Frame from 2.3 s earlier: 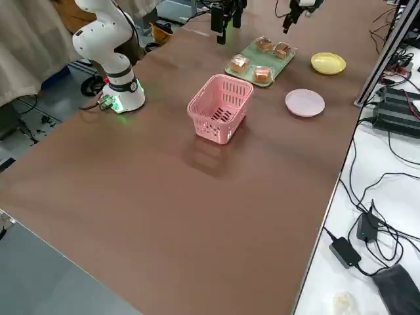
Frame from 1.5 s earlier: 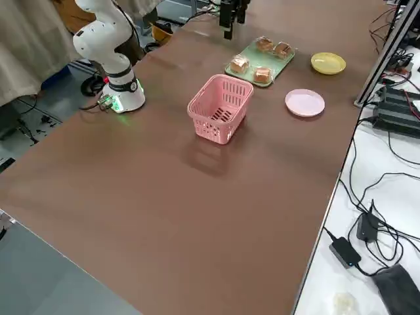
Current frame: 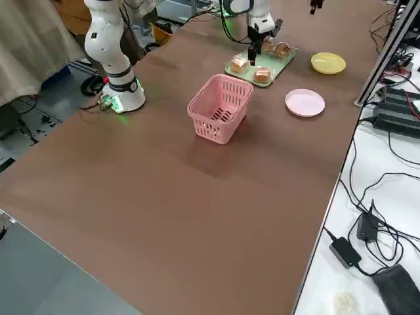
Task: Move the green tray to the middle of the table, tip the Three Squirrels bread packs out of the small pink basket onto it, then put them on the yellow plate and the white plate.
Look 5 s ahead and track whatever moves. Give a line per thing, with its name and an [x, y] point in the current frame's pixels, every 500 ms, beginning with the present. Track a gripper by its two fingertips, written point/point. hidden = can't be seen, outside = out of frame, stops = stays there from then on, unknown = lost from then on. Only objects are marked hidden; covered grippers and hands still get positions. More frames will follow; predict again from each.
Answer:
wrapped bread pack: [262, 75] [262, 75] [262, 75] [262, 75] [262, 75] [265, 75] [268, 75] [293, 73] [303, 84] [308, 92] [306, 97]
wrapped bread pack: [283, 51] [283, 51] [283, 51] [283, 51] [283, 51] [285, 52] [287, 52] hidden hidden [326, 44] [329, 54]
robot's left gripper: [312, 14]/[318, 9] [286, 38]/[295, 33] [281, 45]/[291, 40] [275, 50]/[285, 45] [276, 52]/[286, 47] [278, 54]/[287, 49] [281, 55]/[287, 51] [287, 46]/[292, 43] [309, 37]/[312, 34] [324, 49]/[327, 45] [327, 54]/[331, 50]
robot's right gripper: [253, 65]/[259, 54] [261, 65]/[266, 54] [262, 69]/[267, 59] [260, 77]/[265, 66] [261, 79]/[265, 69] [261, 79]/[264, 71] [268, 76]/[270, 71] [291, 75]/[293, 70] [305, 86]/[307, 81] [308, 99]/[309, 93] [306, 99]/[308, 88]

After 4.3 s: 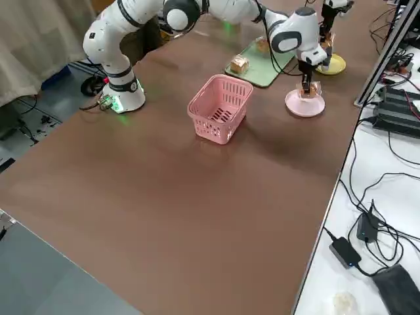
wrapped bread pack: [308, 91] [307, 95] [305, 100] stops
wrapped bread pack: [325, 41] [328, 50] [330, 59] stops
wrapped bread pack: [239, 64] [239, 64] [239, 64] [239, 64] [239, 64] [239, 64] [239, 65] [239, 65] [244, 66] [265, 70] [287, 74]
wrapped bread pack: [264, 45] [264, 45] [264, 45] [264, 45] [264, 45] [264, 45] [264, 45] [264, 46] [268, 46] [286, 42] [304, 37]
robot's left gripper: [322, 42]/[325, 38] [327, 52]/[331, 49] [327, 55]/[330, 50] [319, 51]/[324, 44] [284, 44]/[292, 38] [260, 41]/[269, 35] [260, 42]/[269, 36] [258, 45]/[268, 40] [258, 52]/[267, 47] [263, 53]/[270, 49] [292, 37]/[297, 32]
robot's right gripper: [308, 92]/[309, 86] [307, 100]/[308, 93] [308, 98]/[309, 85] [291, 71]/[297, 58] [255, 59]/[264, 51] [245, 56]/[255, 48] [238, 65]/[247, 58] [236, 67]/[245, 60] [238, 70]/[244, 65] [256, 68]/[261, 63] [290, 77]/[294, 72]

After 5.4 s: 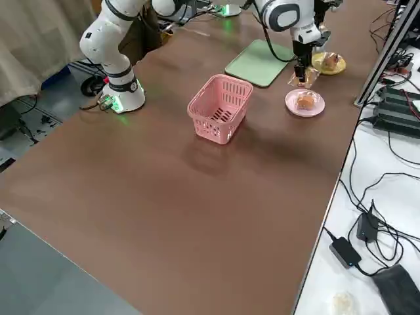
wrapped bread pack: [304, 77] [306, 83] [309, 88] [310, 92] stops
wrapped bread pack: [318, 34] [322, 39] [326, 44] [329, 48] [329, 48] [329, 47] [333, 46] [338, 44] [340, 44] [338, 48] [336, 52]
robot's left gripper: [314, 37]/[316, 33] [330, 42]/[332, 38] [333, 45]/[336, 41] [327, 55]/[330, 51] [327, 57]/[330, 53] [326, 53]/[330, 49] [331, 48]/[334, 43] [341, 43]/[344, 39] [342, 53]/[345, 49] [338, 60]/[341, 56] [337, 61]/[341, 57]
robot's right gripper: [303, 81]/[307, 76] [311, 90]/[313, 85] [311, 95]/[312, 89] [311, 99]/[312, 89] [312, 100]/[313, 88] [312, 98]/[314, 87] [309, 94]/[310, 83] [310, 86]/[312, 75] [298, 44]/[305, 34] [266, 35]/[277, 23] [224, 46]/[237, 32]

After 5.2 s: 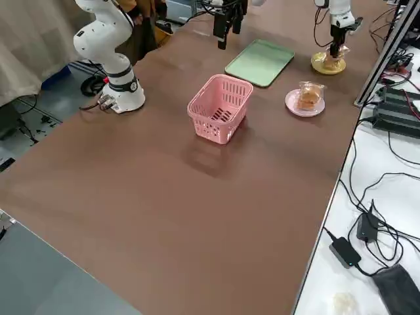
robot's left gripper: [335, 59]/[338, 54] [331, 54]/[335, 49] [329, 57]/[334, 49] [329, 57]/[335, 48] [331, 55]/[337, 46] [331, 52]/[338, 43] [332, 51]/[338, 42] [331, 51]/[337, 42] [331, 48]/[336, 39] [339, 23]/[345, 14] outside

